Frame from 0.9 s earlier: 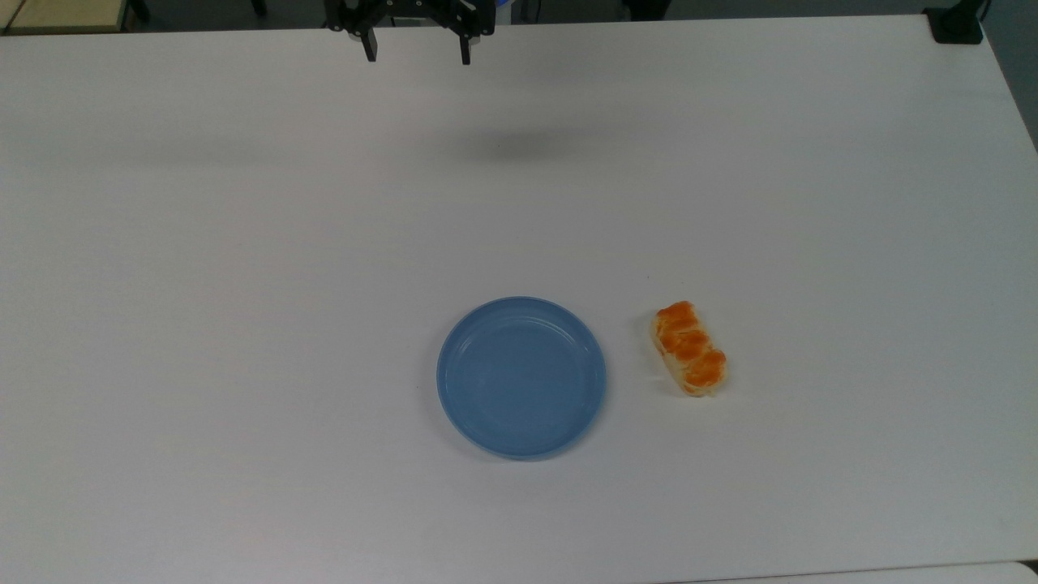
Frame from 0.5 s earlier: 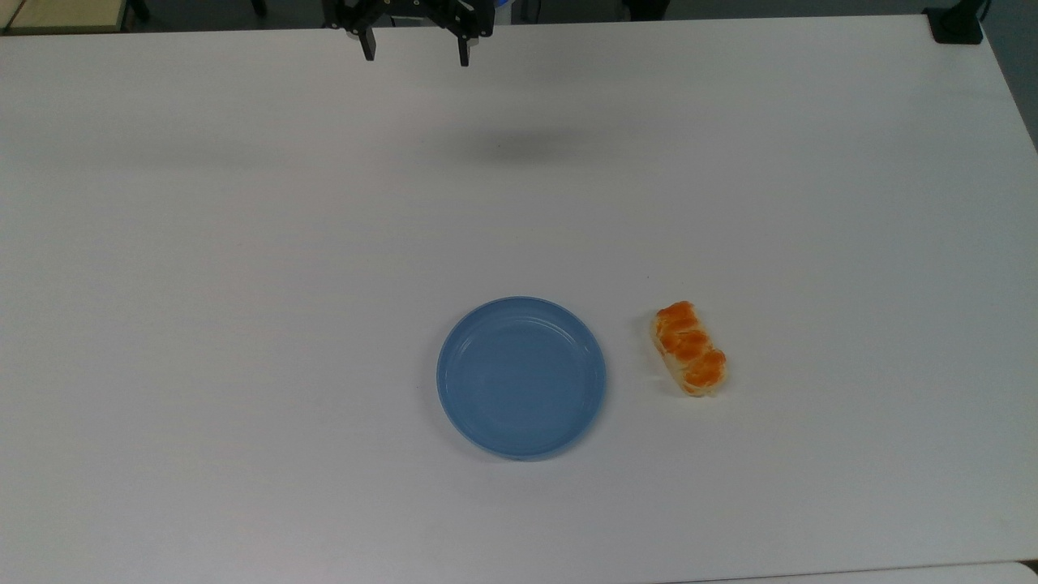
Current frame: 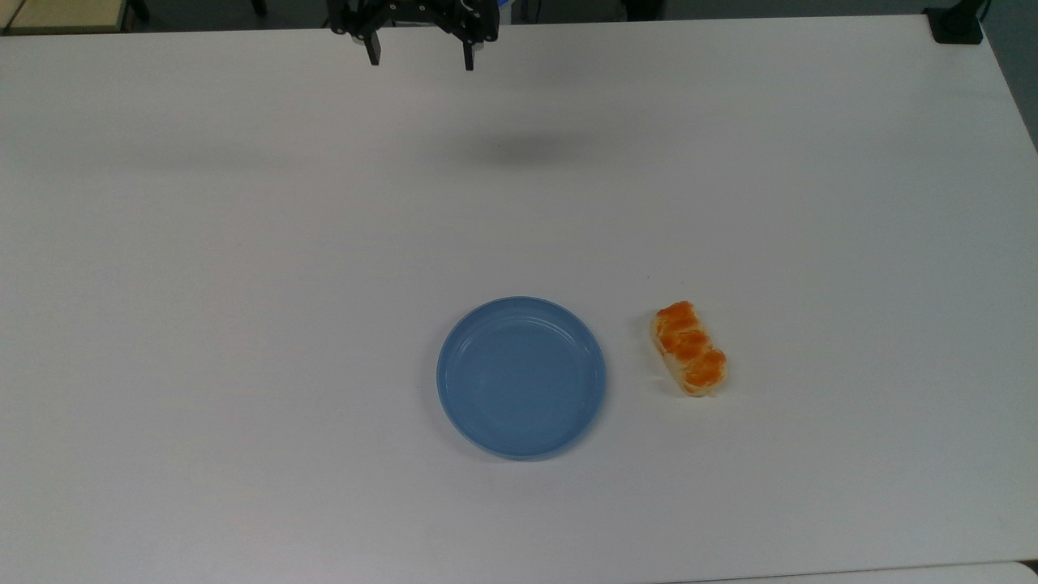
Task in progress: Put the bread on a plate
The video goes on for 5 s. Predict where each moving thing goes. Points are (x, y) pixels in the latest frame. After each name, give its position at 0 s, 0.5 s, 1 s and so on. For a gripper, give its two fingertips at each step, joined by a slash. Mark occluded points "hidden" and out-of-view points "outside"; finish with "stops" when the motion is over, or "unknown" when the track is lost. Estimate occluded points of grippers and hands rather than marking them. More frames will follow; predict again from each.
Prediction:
golden bread: (689, 349) (689, 349) (689, 349) (689, 349) (689, 349) (689, 349) (690, 351) (633, 353) (531, 357) (516, 377) (521, 376)
gripper: (381, 60)/(466, 65) (404, 100)/(488, 102) (435, 157)/(519, 160) (533, 234)/(618, 233) (615, 289)/(690, 281) (648, 330)/(717, 320) (662, 349)/(723, 341) (672, 349)/(699, 346) (490, 348)/(524, 349) (495, 370)/(536, 371) (485, 367)/(560, 373)

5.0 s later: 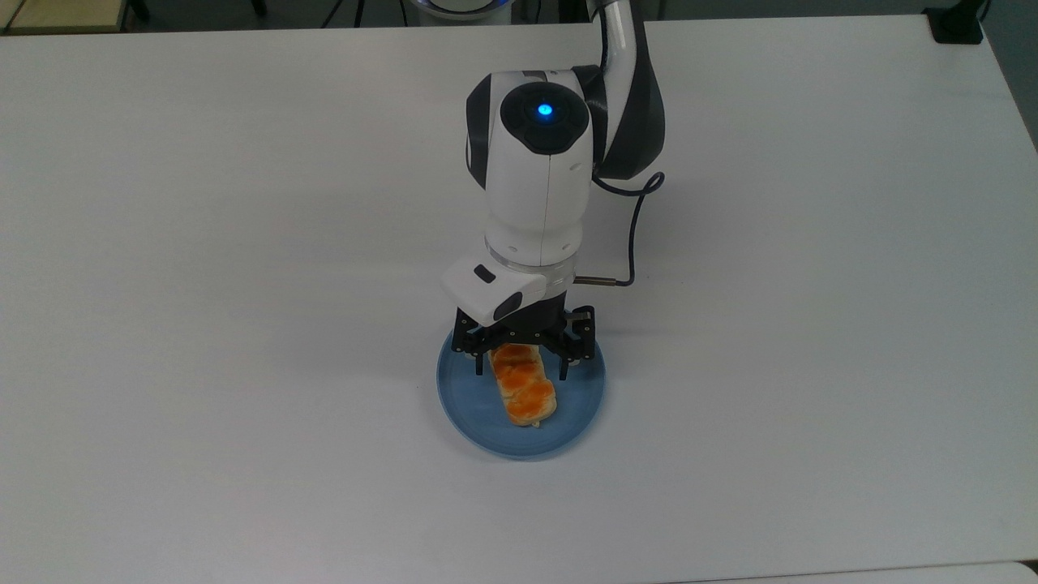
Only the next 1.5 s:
gripper: (485, 367)/(560, 373) (430, 267)/(510, 279) (353, 96)/(441, 105) (333, 74)/(422, 77)

